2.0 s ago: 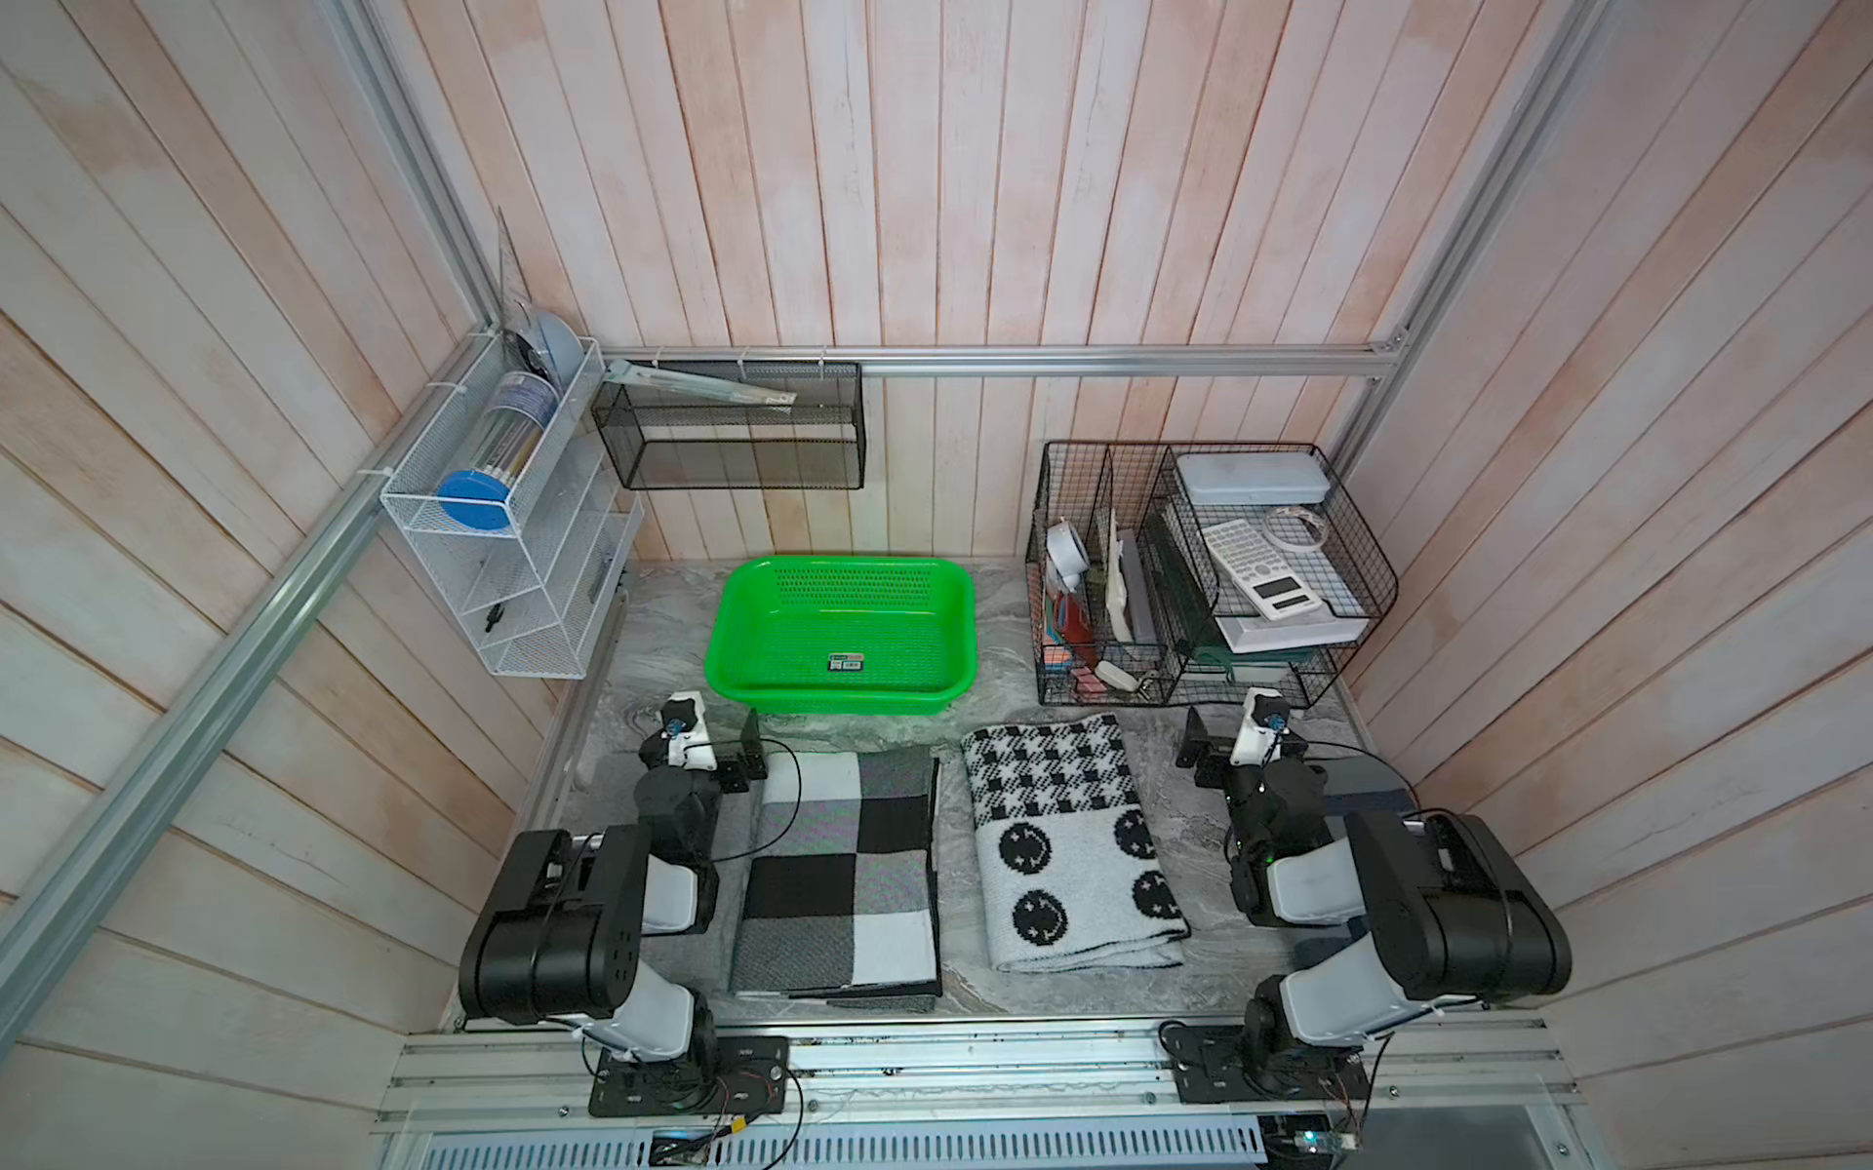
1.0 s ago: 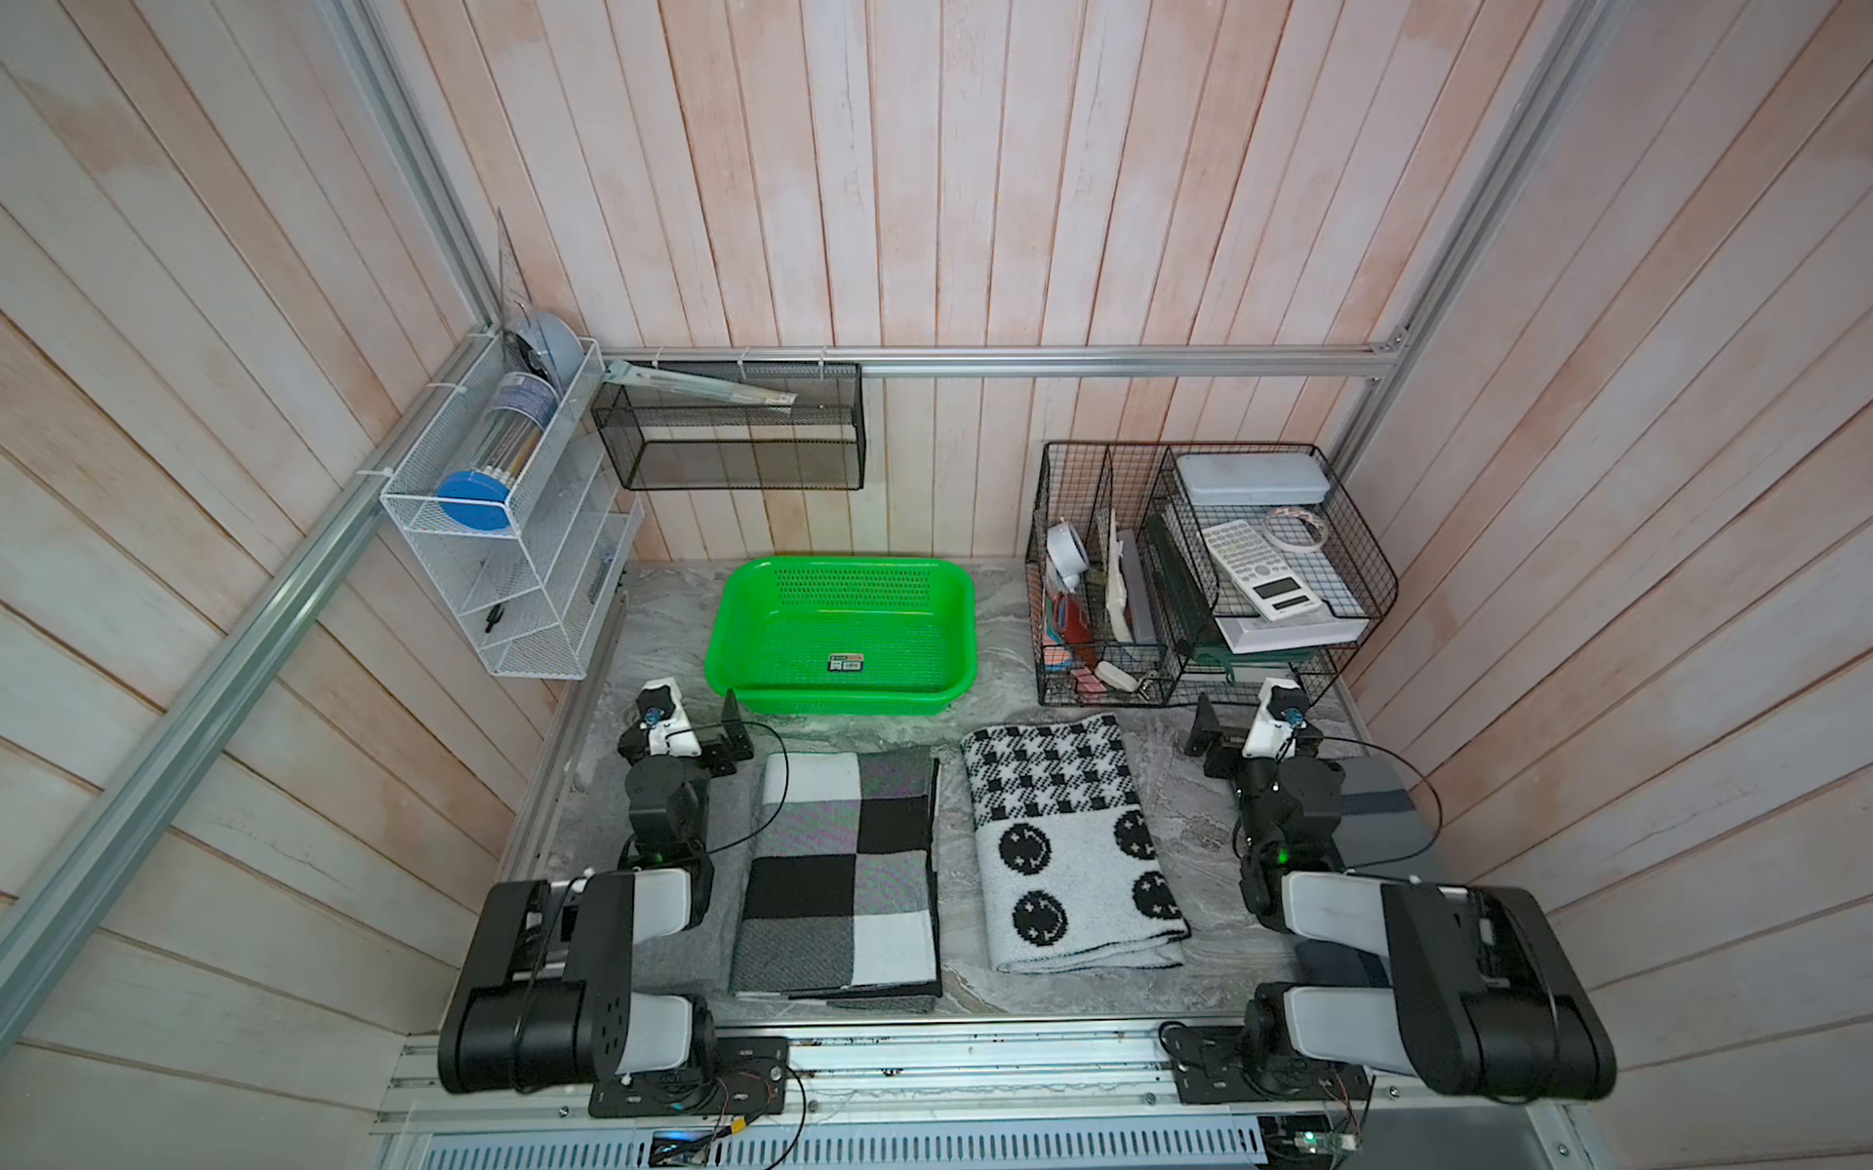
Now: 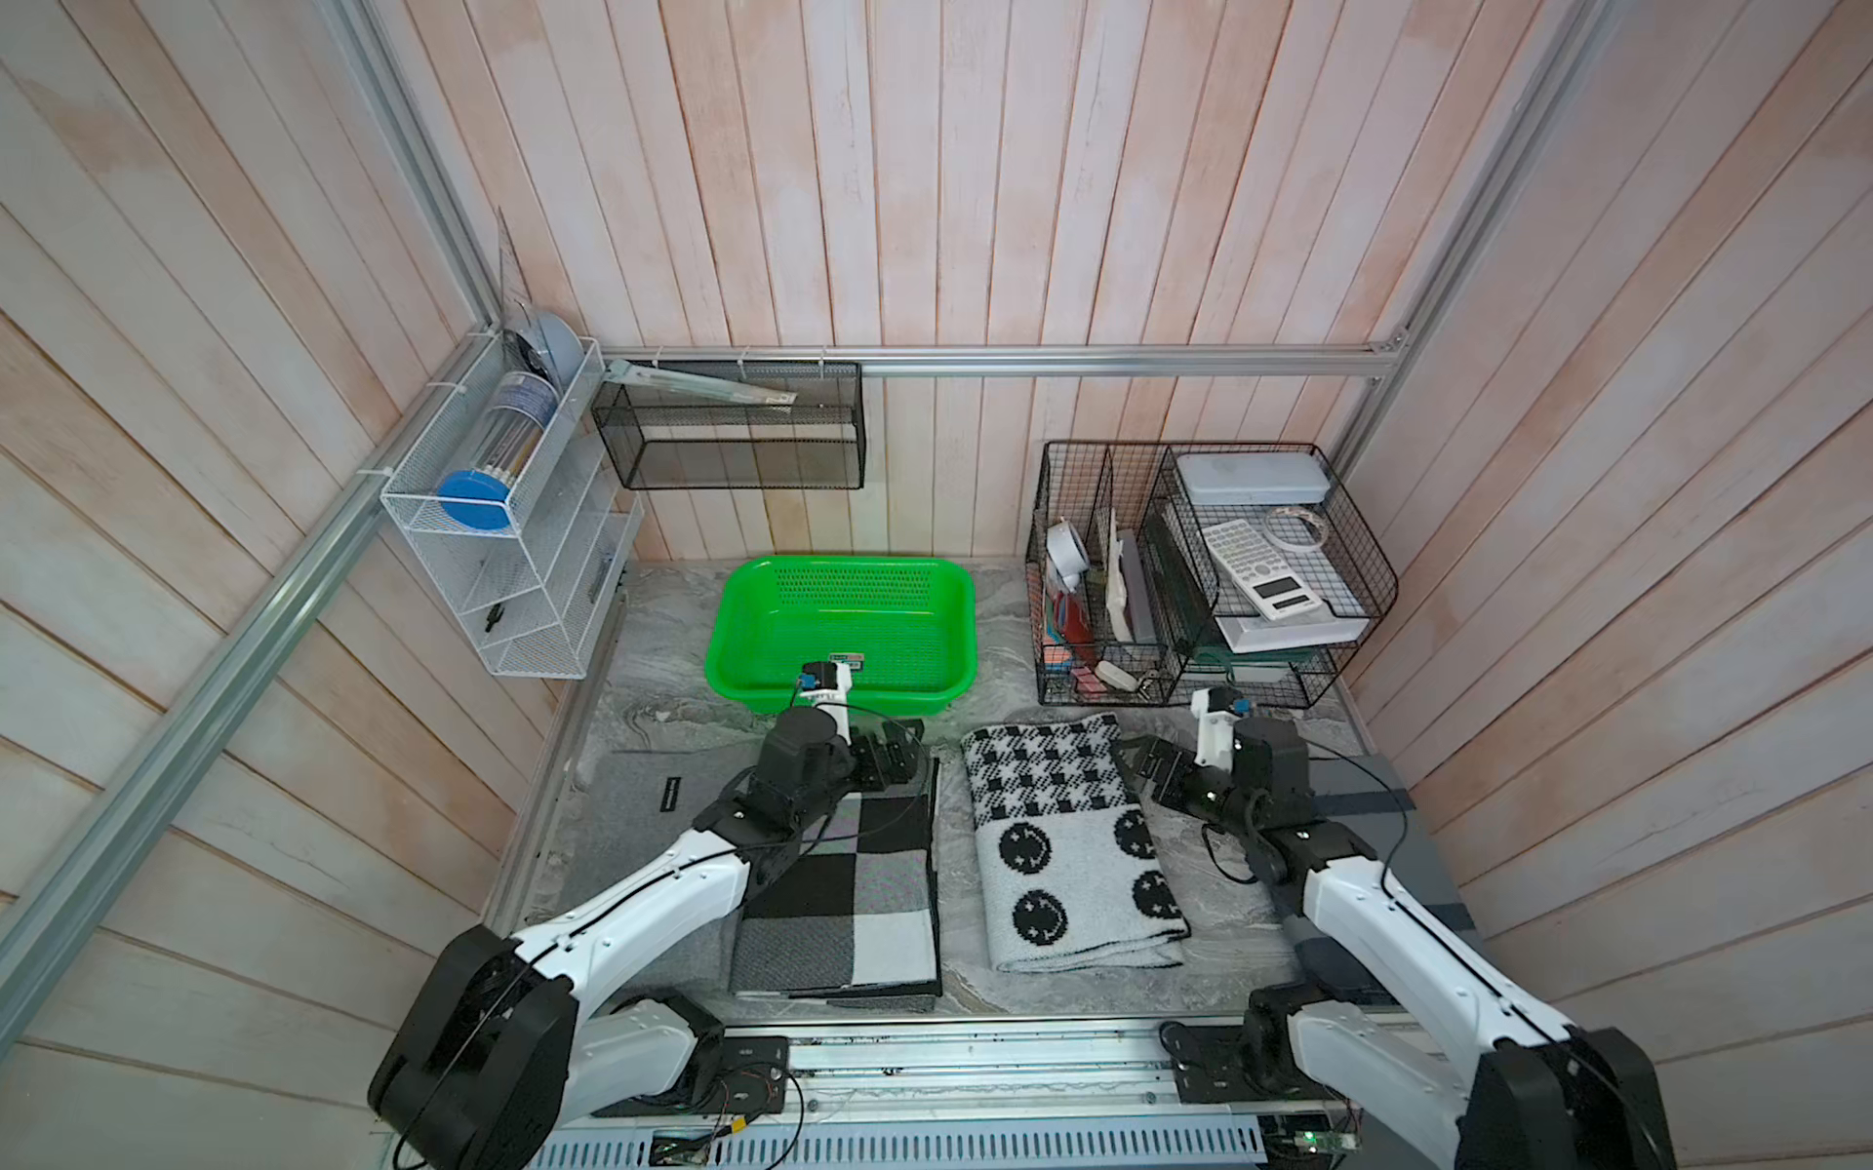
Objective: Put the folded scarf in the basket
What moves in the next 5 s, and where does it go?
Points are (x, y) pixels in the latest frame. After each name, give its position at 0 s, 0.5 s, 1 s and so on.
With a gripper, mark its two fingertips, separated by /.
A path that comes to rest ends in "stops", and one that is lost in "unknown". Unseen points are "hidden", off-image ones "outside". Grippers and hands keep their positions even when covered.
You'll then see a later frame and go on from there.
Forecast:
robot's left gripper: (857, 730)/(920, 724) (903, 761)/(966, 767) (935, 775)/(993, 787) (979, 798)/(1024, 813) (1004, 819)/(1027, 829) (1022, 775)/(1028, 776) (982, 728)/(1029, 730) (906, 765)/(958, 763) (895, 800)/(948, 792) (911, 810)/(961, 798) (949, 845)/(999, 838)
robot's right gripper: (1113, 747)/(1164, 767) (1086, 755)/(1139, 778) (1098, 779)/(1108, 784) (1131, 827)/(1180, 862) (1146, 780)/(1191, 819) (1156, 798)/(1162, 803) (1155, 810)/(1199, 846) (1140, 755)/(1187, 783) (1107, 770)/(1126, 778) (1175, 804)/(1178, 807) (1166, 797)/(1195, 818)

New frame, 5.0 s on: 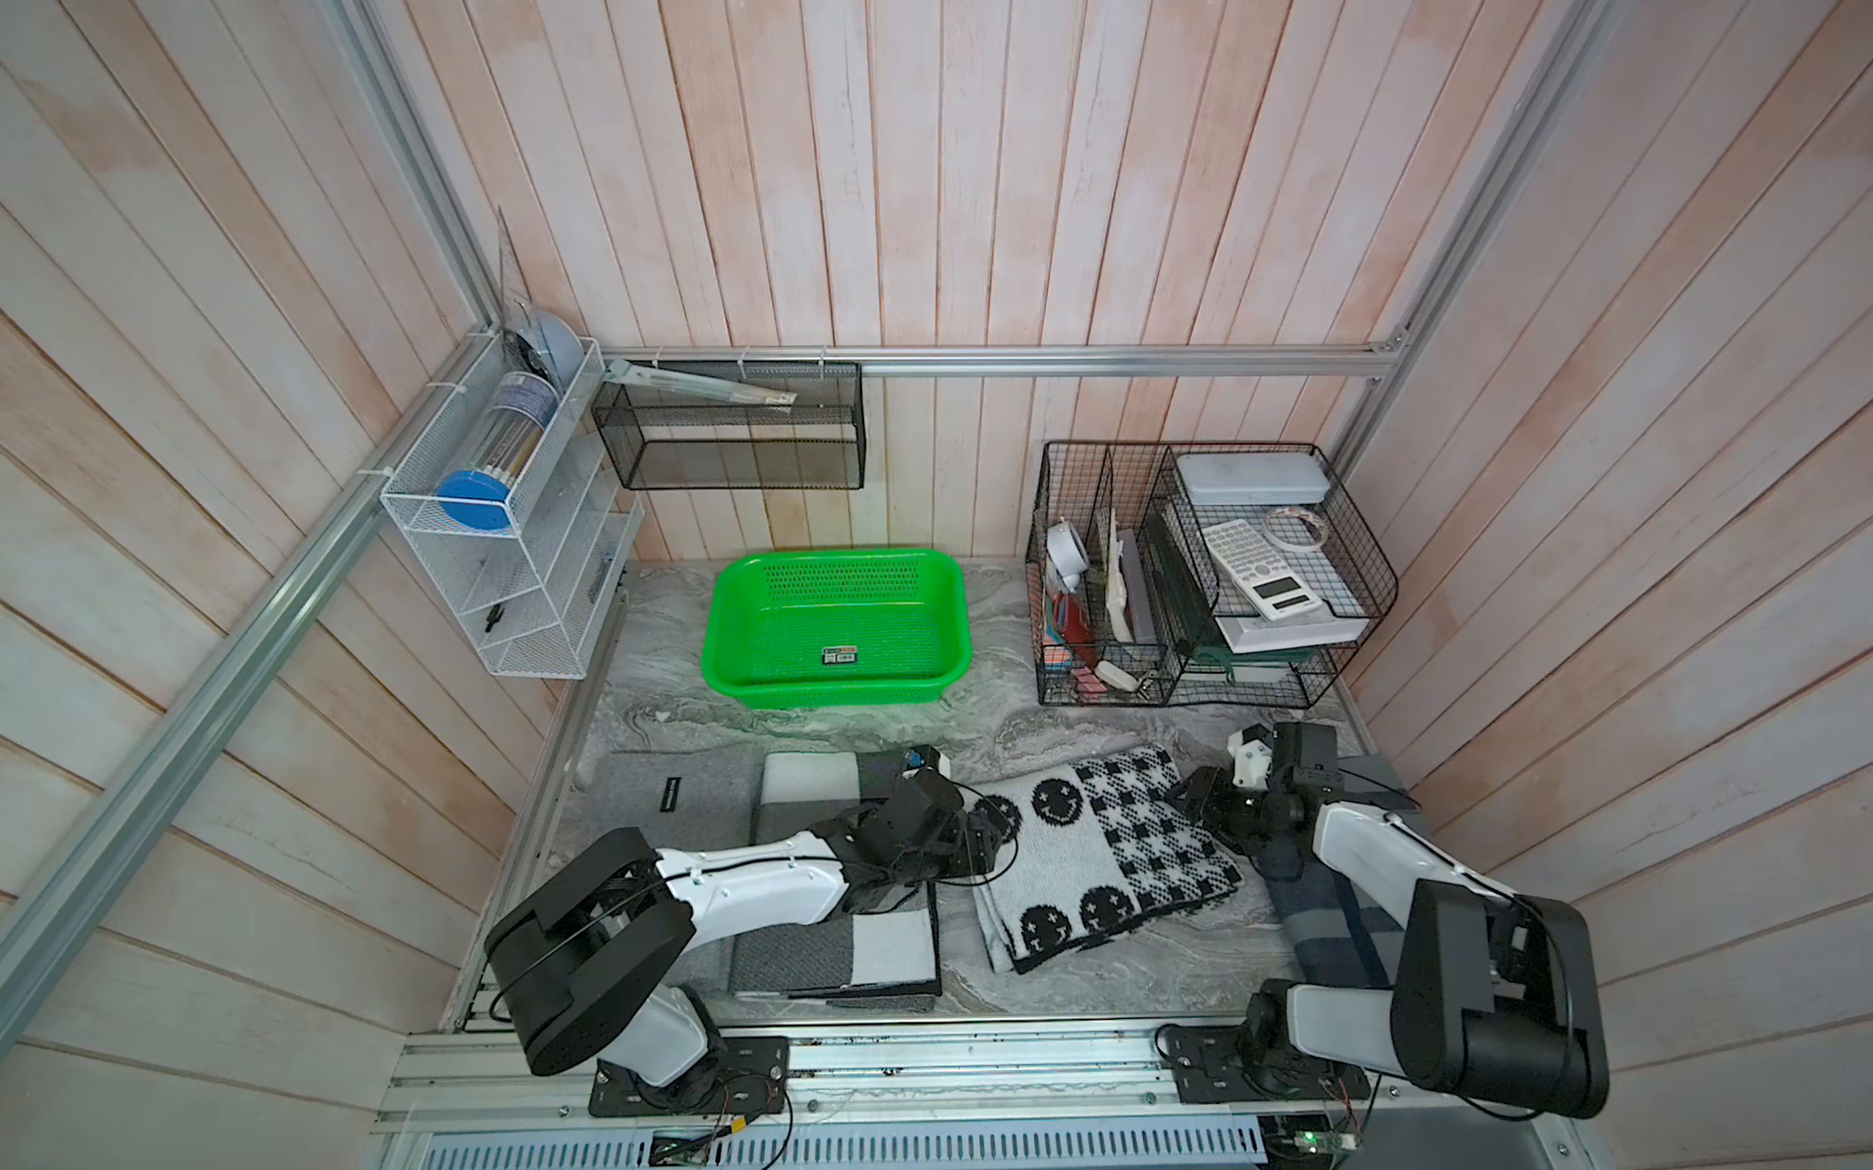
smiley and houndstooth scarf: (1095, 854) (1094, 852) (1093, 843) (1078, 811) (1010, 713) (926, 628) (876, 601) (846, 608) (845, 619) stops
robot's left gripper: (949, 845)/(999, 838) (960, 851)/(1008, 843) (983, 846)/(1000, 843) (993, 792)/(999, 791) (908, 698)/(913, 697) (813, 610)/(818, 608) (772, 574)/(777, 573) (754, 573)/(759, 572) (743, 591)/(771, 585) (717, 577)/(775, 554) (726, 643)/(776, 603)
robot's right gripper: (1166, 797)/(1195, 818) (1160, 793)/(1196, 818) (1155, 807)/(1165, 814) (1161, 765)/(1165, 768) (1114, 694)/(1118, 695) (1011, 577)/(1015, 579) (953, 556)/(957, 558) (924, 581)/(929, 583) (921, 585)/(937, 591) (920, 573)/(950, 582) (957, 645)/(993, 654)

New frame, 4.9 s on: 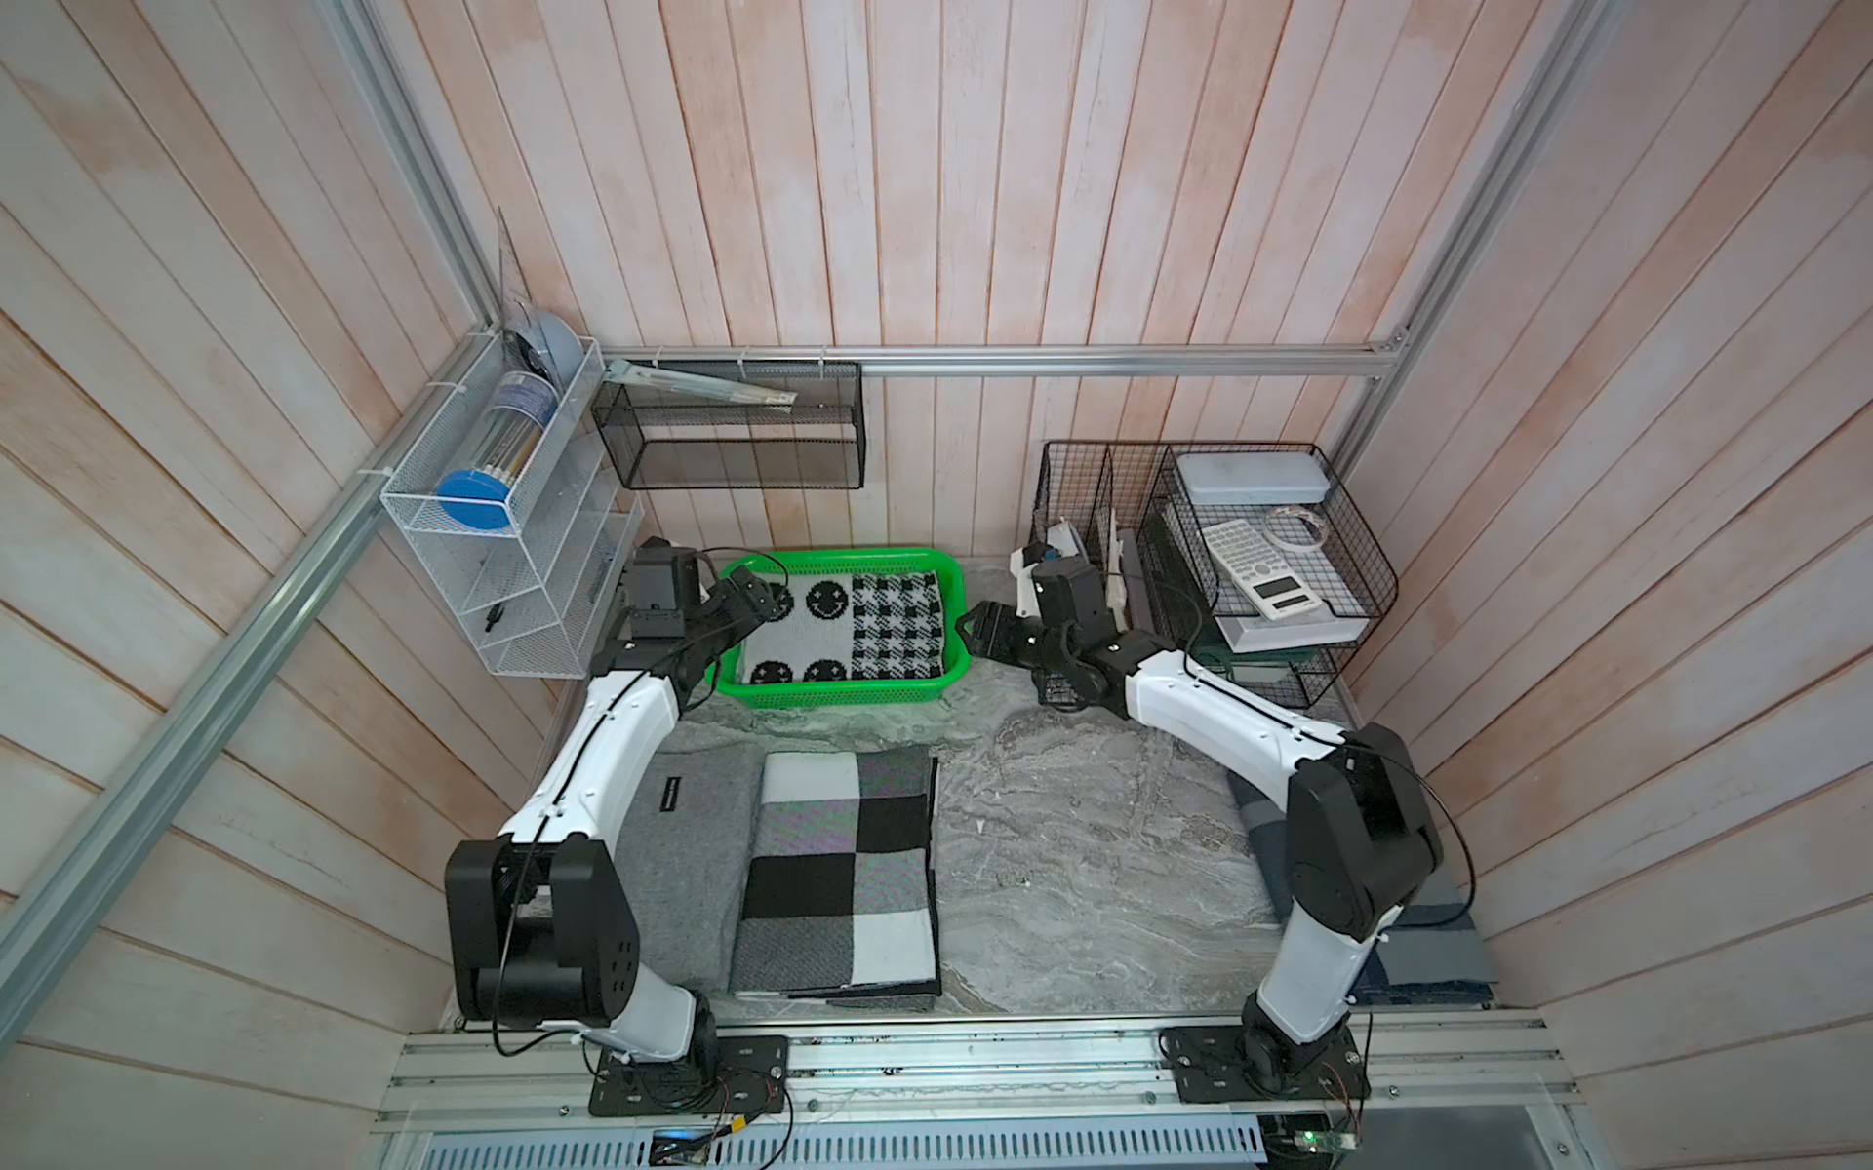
black, grey and white checkered scarf: (840, 875) (840, 875) (840, 875) (895, 865) (929, 861) (939, 860) (943, 860) (956, 861) (970, 863) stops
robot's left gripper: (719, 628)/(769, 588) (750, 748)/(801, 707) (743, 784)/(792, 739) (749, 792)/(801, 744) (769, 819)/(817, 767) (798, 860)/(850, 811) (781, 896)/(829, 844) (833, 845)/(870, 807) (824, 812)/(876, 769) (799, 858)/(853, 815) (826, 849)/(871, 810)
robot's right gripper: (954, 625)/(989, 634) (918, 756)/(955, 762) (908, 767)/(931, 769) (993, 785)/(997, 787) (1085, 795)/(1123, 812) (1074, 793)/(1110, 800) (1061, 816)/(1071, 817) (1086, 873)/(1093, 875) (1108, 839)/(1154, 856) (1076, 758)/(1116, 771) (1039, 768)/(1075, 776)

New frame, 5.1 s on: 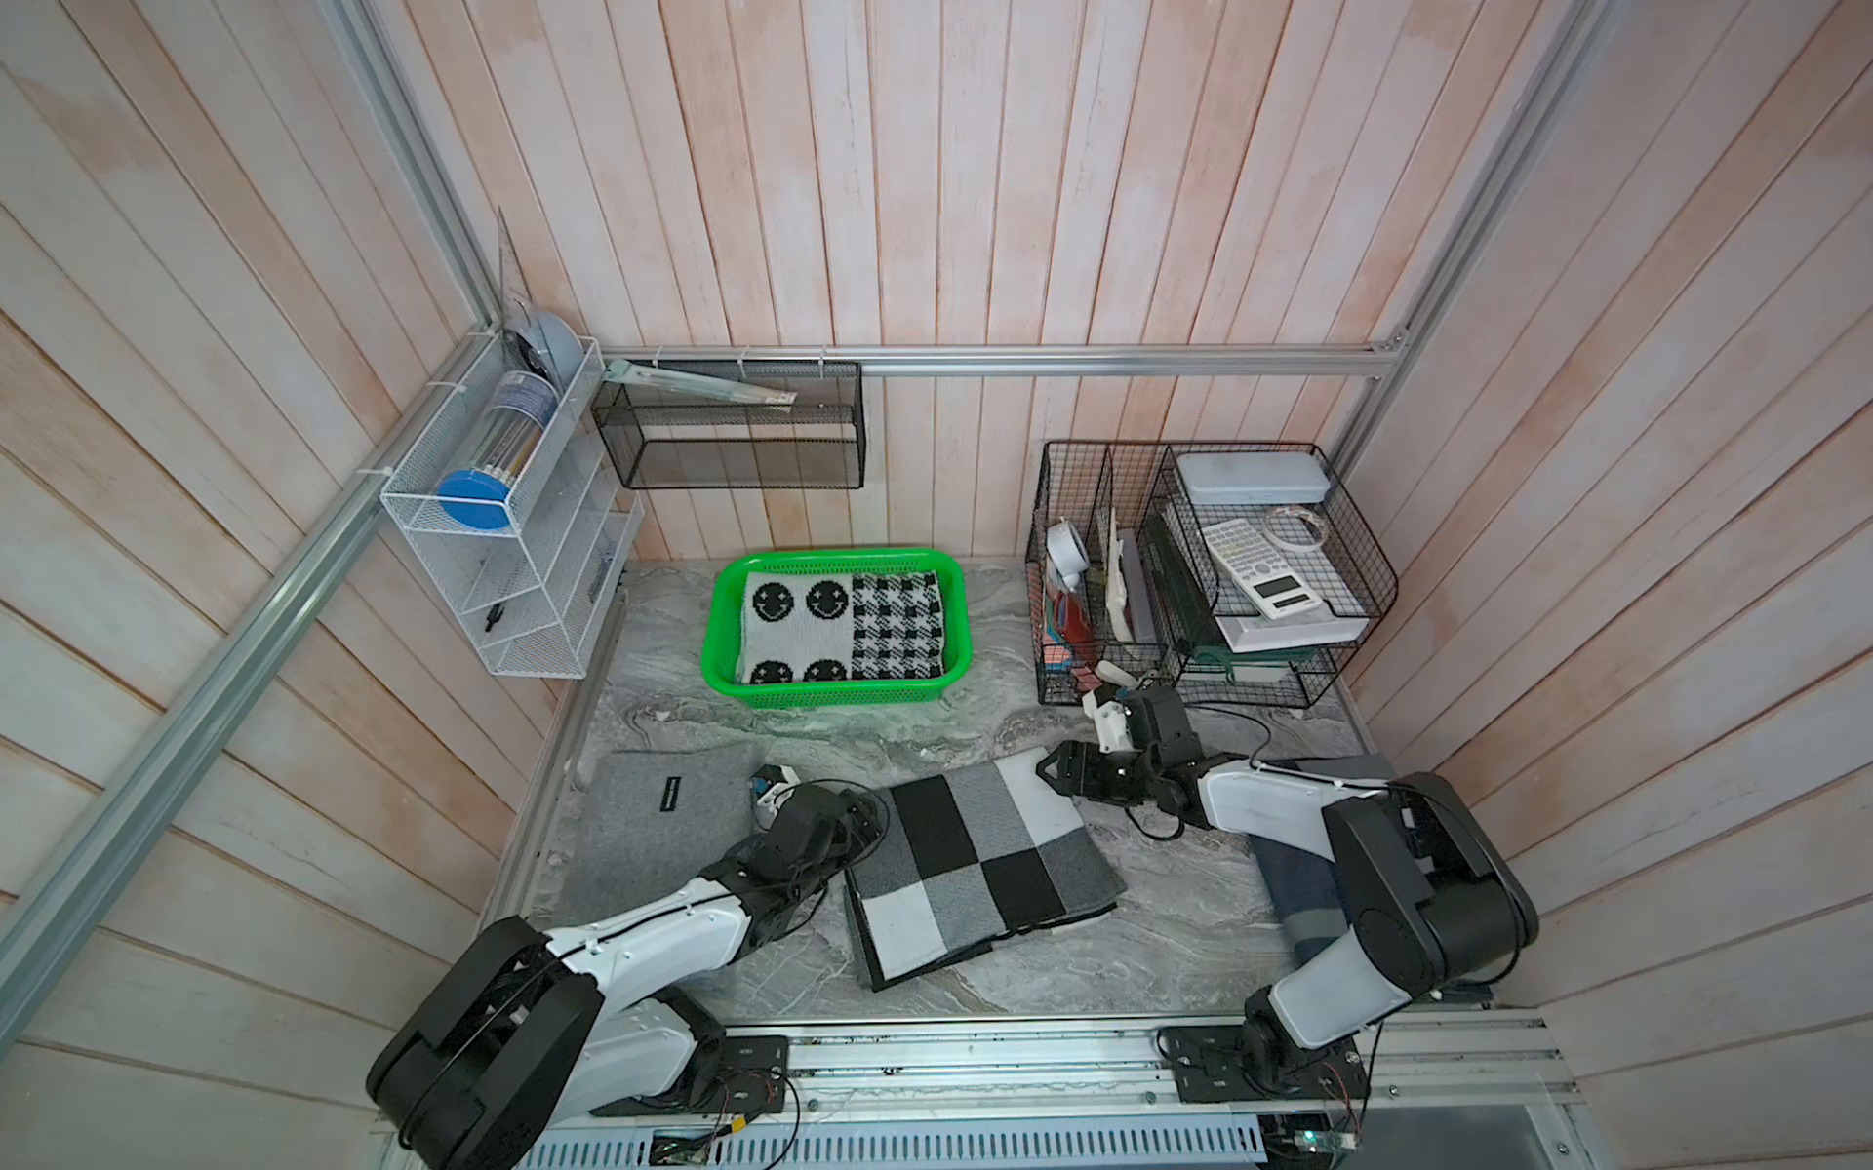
black, grey and white checkered scarf: (972, 863) (972, 863) (980, 866) (964, 819) (916, 710) (875, 632) (849, 614) stops
robot's left gripper: (829, 846)/(873, 808) (853, 832)/(878, 810) (872, 825)/(877, 822) (863, 770)/(868, 768) (804, 664)/(810, 662) (763, 582)/(769, 579) (739, 572)/(745, 569) (745, 554)/(750, 552) (750, 554)/(758, 551) (716, 555)/(774, 523) (717, 710)/(777, 667)
robot's right gripper: (1036, 770)/(1072, 778) (1013, 773)/(1038, 777) (1032, 778)/(1037, 779) (1039, 744)/(1044, 744) (1002, 642)/(1007, 642) (968, 571)/(973, 572) (928, 545)/(933, 545) (920, 549)/(924, 549) (919, 549)/(928, 550) (929, 566)/(966, 569) (1030, 725)/(1068, 724)

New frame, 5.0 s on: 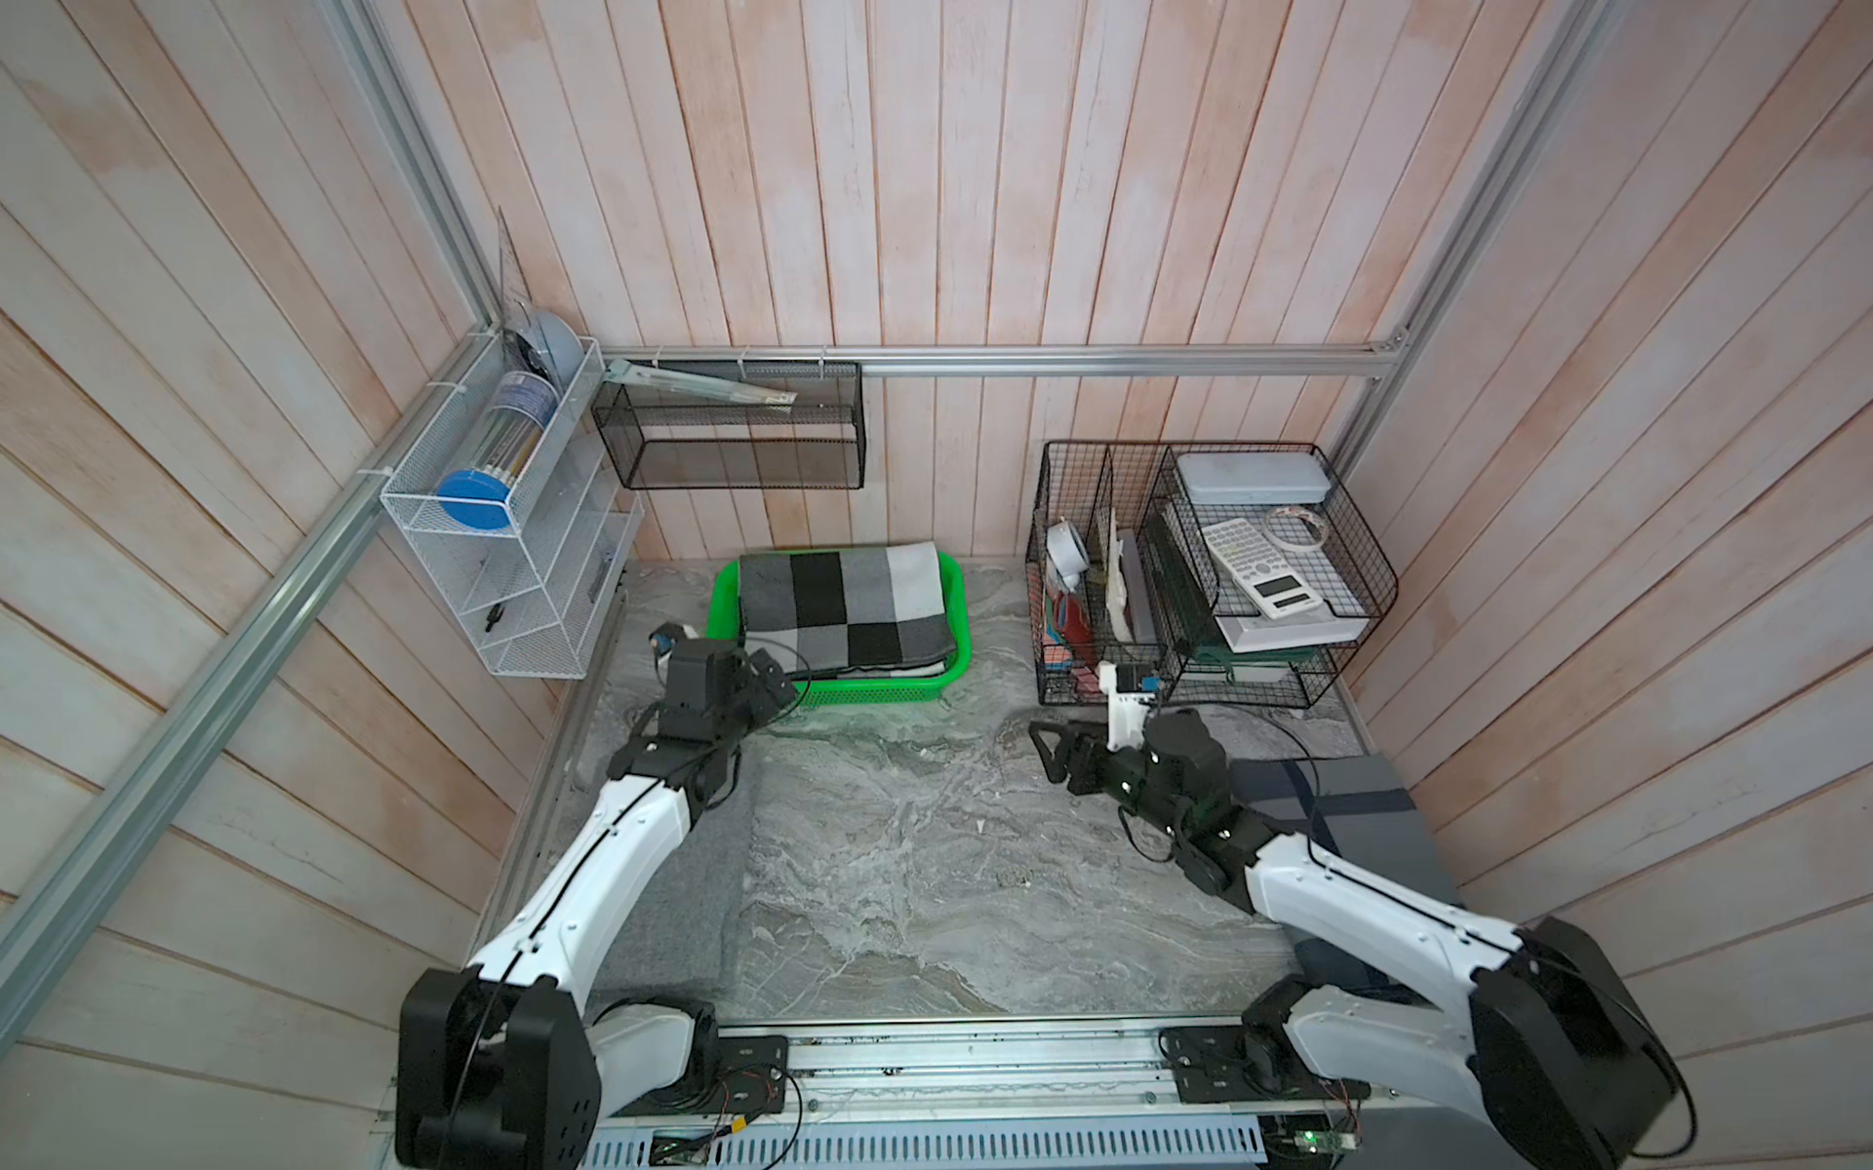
plain grey scarf: (647, 872) (647, 872) (656, 869) (707, 859) (800, 850) (850, 845) (866, 846) (906, 852) (947, 857) (971, 861) (975, 863)
robot's left gripper: (717, 710)/(777, 667) (675, 820)/(735, 770) (695, 820)/(737, 786) (768, 798)/(807, 770) (872, 817)/(911, 798) (878, 813)/(941, 786) (764, 834)/(816, 787) (719, 866)/(761, 805) (736, 853)/(785, 797) (783, 803)/(844, 760) (799, 839)/(864, 805)
robot's right gripper: (1030, 725)/(1068, 724) (1089, 769)/(1128, 774) (1093, 784)/(1134, 792) (1100, 786)/(1140, 797) (1114, 782)/(1154, 797) (1101, 779)/(1140, 794) (985, 741)/(1019, 744) (929, 765)/(965, 763) (971, 820)/(974, 820) (1076, 848)/(1110, 864) (1090, 788)/(1124, 814)

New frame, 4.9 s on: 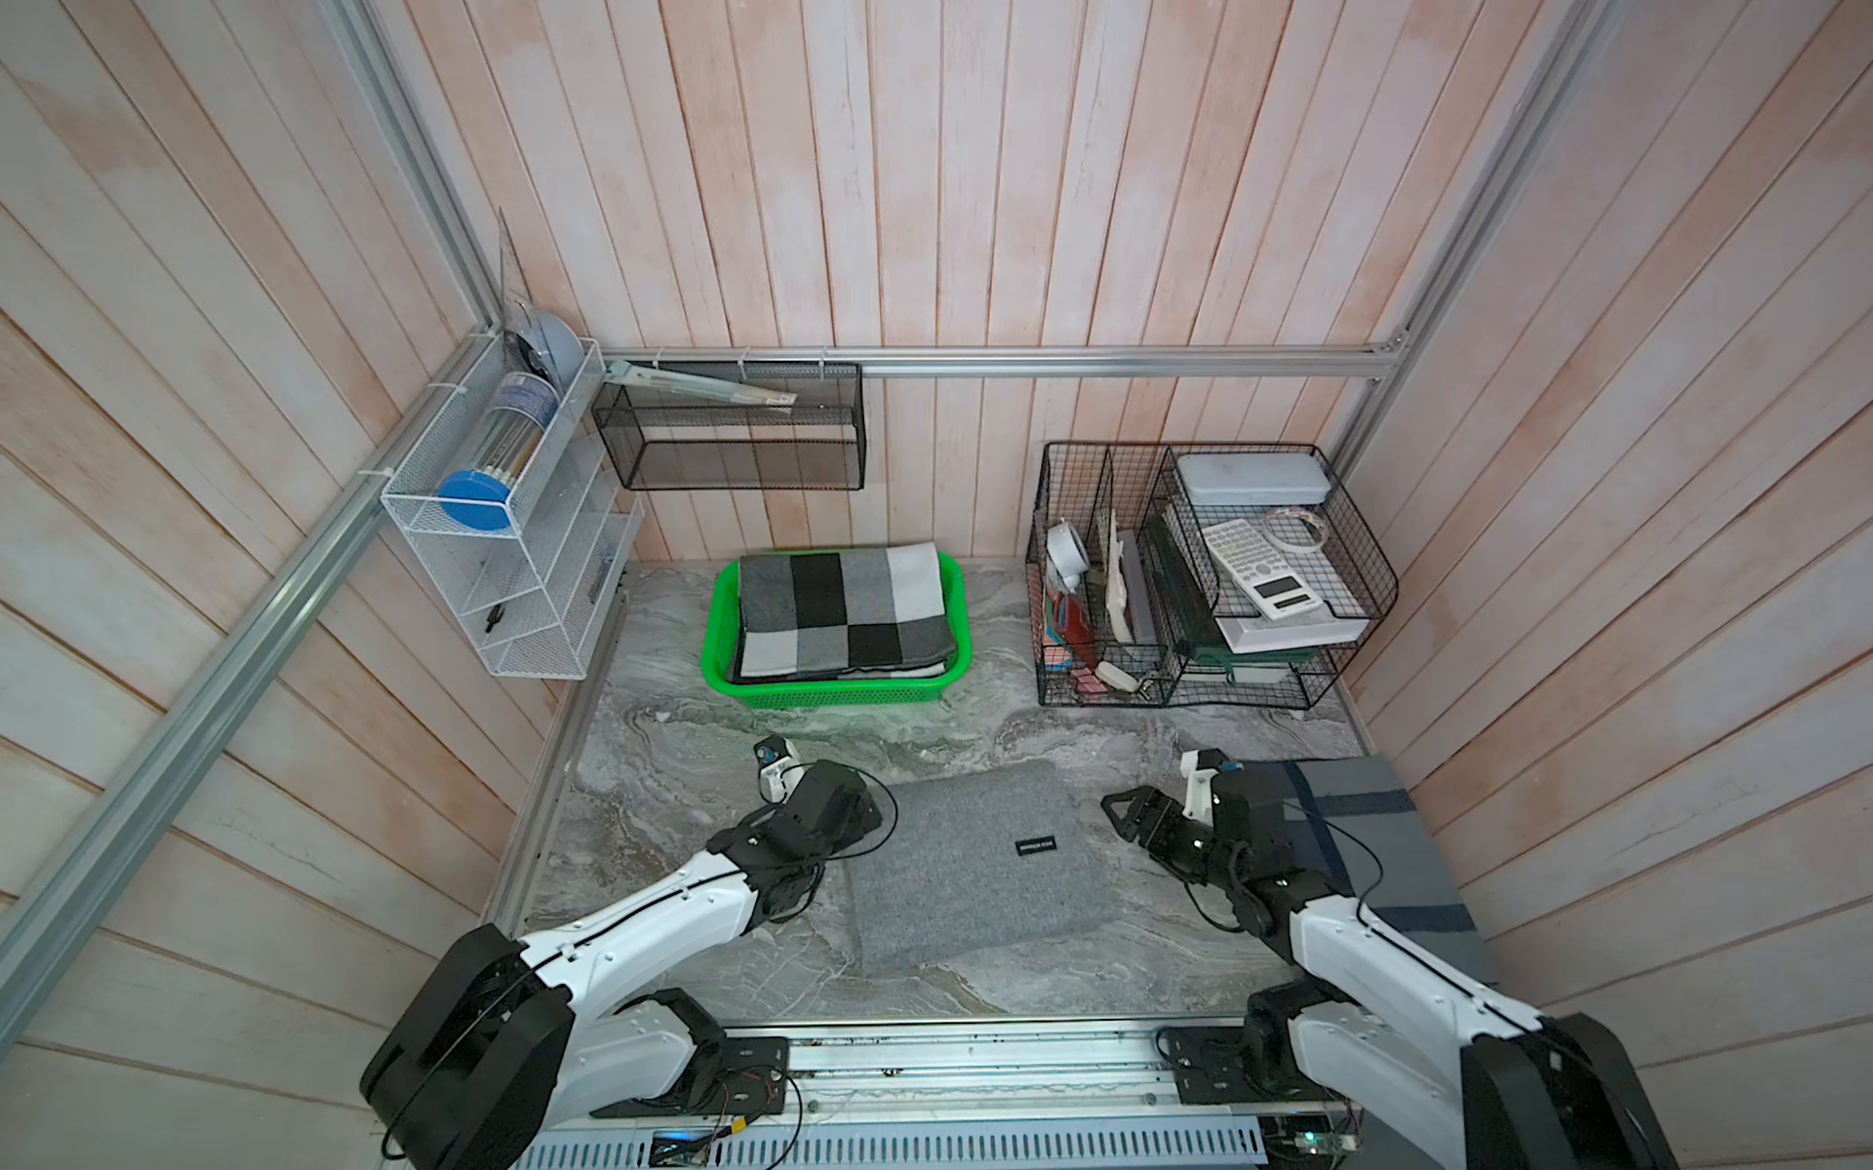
plain grey scarf: (975, 863) (975, 863) (977, 863) (976, 839) (960, 784) (875, 636) (851, 608) stops
robot's left gripper: (797, 825)/(862, 790) (812, 858)/(872, 823) (848, 844)/(884, 820) (886, 808)/(889, 806) (856, 740)/(860, 738) (763, 613)/(766, 611) (742, 565)/(746, 563) (726, 576)/(750, 554) (724, 569)/(766, 526) (879, 661)/(926, 630) (928, 747)/(983, 717)
robot's right gripper: (1104, 799)/(1138, 827) (1056, 789)/(1088, 807) (1027, 802)/(1062, 815) (1037, 806)/(1040, 807) (1041, 740)/(1045, 740) (959, 586)/(963, 586) (925, 558)/(929, 558) (910, 551)/(930, 555) (944, 568)/(973, 572) (1089, 685)/(1129, 691) (1210, 775)/(1253, 814)

